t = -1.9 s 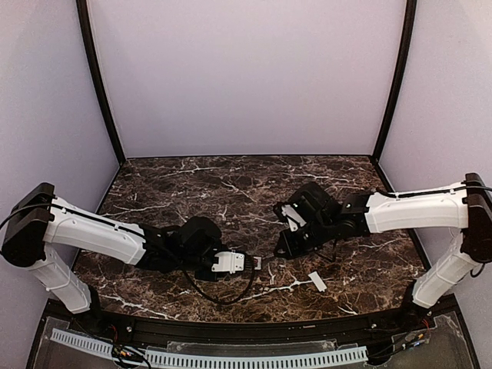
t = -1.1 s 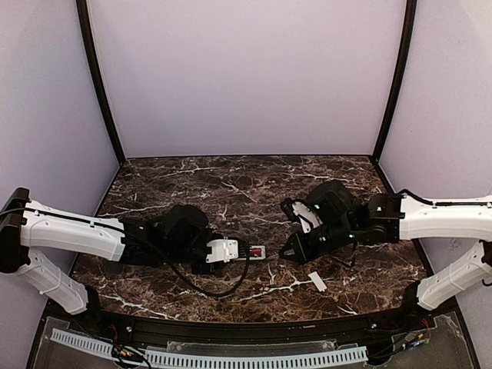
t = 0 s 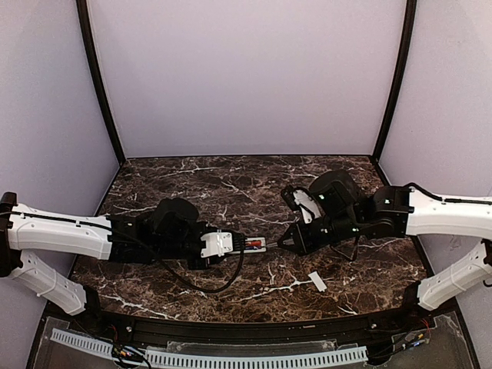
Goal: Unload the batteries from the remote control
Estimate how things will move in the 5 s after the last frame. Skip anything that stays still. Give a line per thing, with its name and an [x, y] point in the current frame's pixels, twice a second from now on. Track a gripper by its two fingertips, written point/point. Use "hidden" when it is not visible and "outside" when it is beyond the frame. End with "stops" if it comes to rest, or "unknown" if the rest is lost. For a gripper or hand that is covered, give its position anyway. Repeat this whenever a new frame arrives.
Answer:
white remote control: [237, 246] [235, 246] [231, 248] [227, 251] [224, 251] [218, 250] [213, 249] [209, 250] [209, 253] [211, 254] [213, 256]
purple battery: [253, 247] [251, 246] [247, 249] [243, 252] [239, 251] [232, 250] [228, 249] [224, 249] [224, 252] [226, 254] [228, 256]
orange battery: [253, 243] [251, 242] [247, 245] [243, 248] [239, 247] [232, 245] [227, 244] [223, 245] [223, 248] [226, 250] [228, 252]
thin clear-handled screwdriver: [278, 244] [277, 244] [271, 245] [271, 248] [272, 248] [267, 245] [263, 244] [258, 243] [255, 245] stops
robot's left gripper: [228, 239]/[229, 254] [227, 239]/[229, 254] [224, 241]/[226, 255] [220, 244]/[221, 258] [216, 244]/[217, 259] [209, 247]/[210, 262] [205, 244]/[207, 258] [201, 245]/[204, 259] [203, 248]/[205, 262] [206, 250]/[208, 263] [208, 251]/[209, 265]
robot's right gripper: [279, 243]/[282, 242] [277, 243]/[280, 242] [271, 243]/[274, 243] [270, 249]/[272, 248] [272, 250]/[274, 249] [266, 249]/[267, 249] [261, 245]/[262, 245] [254, 243]/[255, 244] [252, 245]/[254, 246] [251, 246]/[253, 248] [253, 249]/[255, 250]

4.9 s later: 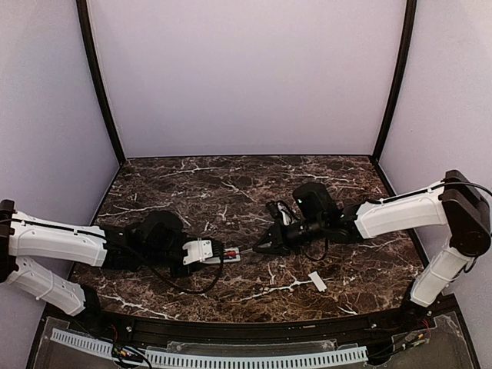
white remote control: [212, 257] [217, 254] [237, 246] [236, 244] [237, 244] [237, 244] [237, 244] [239, 243] [242, 241] [244, 238] [247, 239]
purple battery: [227, 257] [232, 254] [267, 325] [284, 334] stops
orange battery: [227, 253] [232, 250] [253, 242] [251, 240] [251, 240] [250, 239] [249, 238] [252, 235] [254, 232] [256, 229] [258, 230]
thin clear-handled screwdriver: [254, 248] [259, 246] [253, 229] [267, 229] [276, 235] [287, 236] [297, 238] [292, 235] [286, 233] [281, 230] [284, 225]
robot's left gripper: [207, 251]/[208, 265] [211, 248]/[213, 261] [228, 238]/[230, 252] [228, 237]/[230, 252] [227, 236]/[229, 250] [228, 237]/[231, 250] [226, 242]/[233, 254] [232, 242]/[240, 253] [232, 240]/[240, 251] [233, 237]/[241, 249] [235, 237]/[242, 249]
robot's right gripper: [252, 249]/[254, 250] [257, 246]/[259, 247] [252, 230]/[253, 231] [267, 232]/[269, 232] [277, 234]/[279, 234] [291, 229]/[293, 229] [297, 237]/[300, 237] [291, 242]/[293, 243] [282, 233]/[285, 233] [281, 229]/[284, 230] [285, 225]/[287, 226]

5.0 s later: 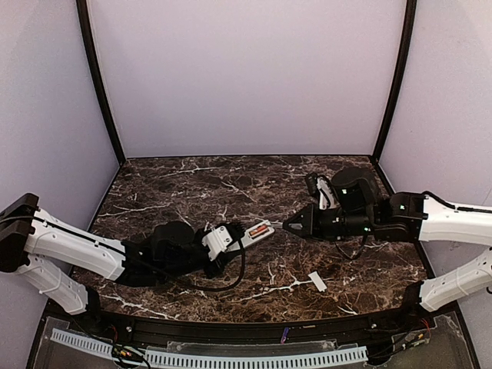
white remote control: [247, 239] [244, 241] [241, 234] [240, 232] [238, 231] [239, 232] [240, 234] [239, 235] [239, 237] [236, 242] [231, 251]
orange battery: [258, 230] [257, 234] [254, 227] [252, 226] [251, 226] [251, 227] [252, 229] [252, 230] [252, 232] [249, 237] [245, 248]
thin clear-handled screwdriver: [284, 225] [287, 228] [269, 223] [271, 219] [274, 217] [283, 222] [284, 222] [282, 223] [281, 225] [278, 230] [272, 241]
robot's left gripper: [235, 237]/[242, 249] [233, 239]/[240, 252] [228, 231]/[234, 246] [221, 222]/[225, 237] [225, 225]/[229, 240] [226, 227]/[229, 242] [227, 229]/[230, 244] [227, 231]/[230, 246] [227, 232]/[230, 247] [225, 237]/[228, 252] [222, 245]/[223, 260]
robot's right gripper: [285, 225]/[287, 226] [287, 228]/[290, 228] [269, 223]/[272, 223] [261, 220]/[264, 219] [275, 217]/[277, 216] [283, 222]/[286, 221] [285, 222]/[288, 221] [283, 223]/[286, 222] [281, 225]/[284, 224] [278, 231]/[281, 231] [272, 241]/[275, 240]

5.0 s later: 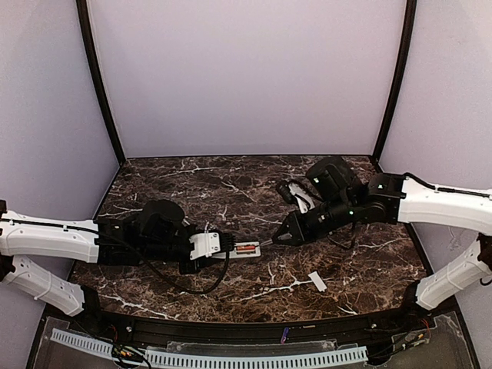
white remote control: [231, 251] [225, 257] [224, 260] [225, 260] [223, 260] [226, 257] [238, 250] [238, 248] [237, 243] [230, 228] [223, 212]
orange battery: [245, 248] [240, 255] [239, 258] [240, 258] [238, 259] [237, 260] [245, 291] [253, 319] [256, 328] stops
thin clear-handled screwdriver: [273, 241] [261, 247] [261, 251] [266, 252] [268, 254] [267, 254] [262, 246] [265, 244] [269, 242] [283, 232] [297, 223]
robot's left gripper: [222, 245]/[223, 260] [218, 250]/[219, 264] [215, 255]/[215, 269] [218, 252]/[219, 266] [216, 254]/[216, 268] [214, 254]/[215, 269] [227, 243]/[228, 258] [227, 242]/[229, 258] [227, 240]/[229, 255] [225, 233]/[228, 248] [217, 210]/[226, 222]
robot's right gripper: [273, 240]/[276, 240] [262, 246]/[265, 245] [254, 253]/[257, 252] [266, 251]/[269, 251] [268, 254]/[269, 254] [268, 255]/[270, 255] [260, 247]/[260, 247] [262, 247]/[262, 247] [265, 244]/[266, 243] [280, 226]/[282, 226] [298, 217]/[300, 217]

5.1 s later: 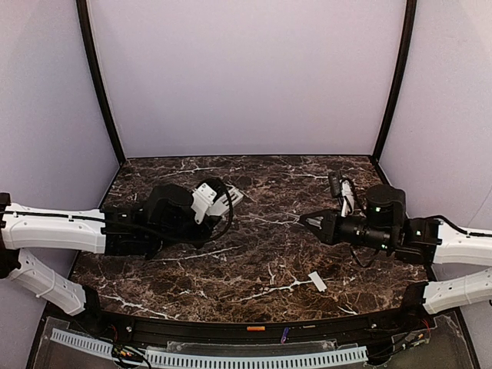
white remote control: [221, 208] [195, 232] [183, 246] [182, 251] [181, 253] [181, 253] [181, 253] [181, 253] hidden hidden [181, 253]
thin clear-handled screwdriver: [301, 220] [311, 221] [316, 222] [316, 223] [318, 224] [315, 232] [294, 248] [278, 259] [273, 262] [268, 256] [248, 215]
robot's left gripper: [209, 209]/[219, 218] [186, 231]/[198, 235] [176, 249]/[188, 252] [175, 253]/[188, 256] [167, 248]/[192, 255] [189, 222]/[208, 240] [237, 232]/[244, 258] [264, 252]/[265, 271] [269, 262]/[269, 265] [266, 257]/[266, 260] [241, 228]/[243, 230]
robot's right gripper: [302, 217]/[304, 217] [315, 220]/[317, 219] [316, 221]/[318, 221] [317, 223]/[319, 223] [319, 223]/[321, 223] [318, 230]/[320, 230] [293, 250]/[294, 249] [276, 260]/[278, 258] [273, 262]/[274, 261] [266, 261]/[283, 246] [299, 213]/[329, 205]

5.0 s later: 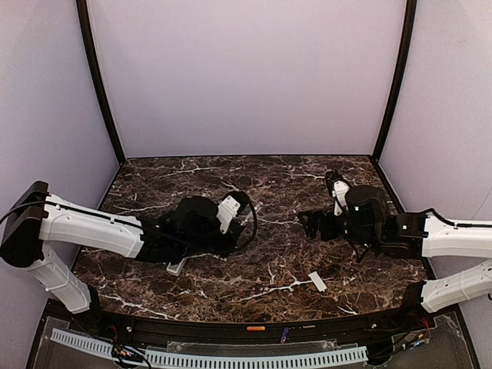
thin clear-handled screwdriver: [249, 215] [226, 213] [222, 215] stops
robot's left gripper: [240, 226]/[242, 228] [229, 212]/[231, 212] [216, 217]/[224, 218] [206, 212]/[232, 216] [150, 171]/[180, 177] [111, 193]/[139, 197] [105, 203]/[132, 205] [106, 207]/[132, 208] [108, 201]/[136, 203] [109, 201]/[136, 203] unknown
robot's right gripper: [300, 214]/[330, 206] [296, 218]/[326, 209] [293, 219]/[323, 209] [293, 217]/[323, 208] [309, 198]/[338, 194] [346, 186]/[375, 186] [359, 193]/[387, 192] [366, 195]/[392, 193] [366, 194]/[391, 191] [367, 191]/[392, 189] unknown

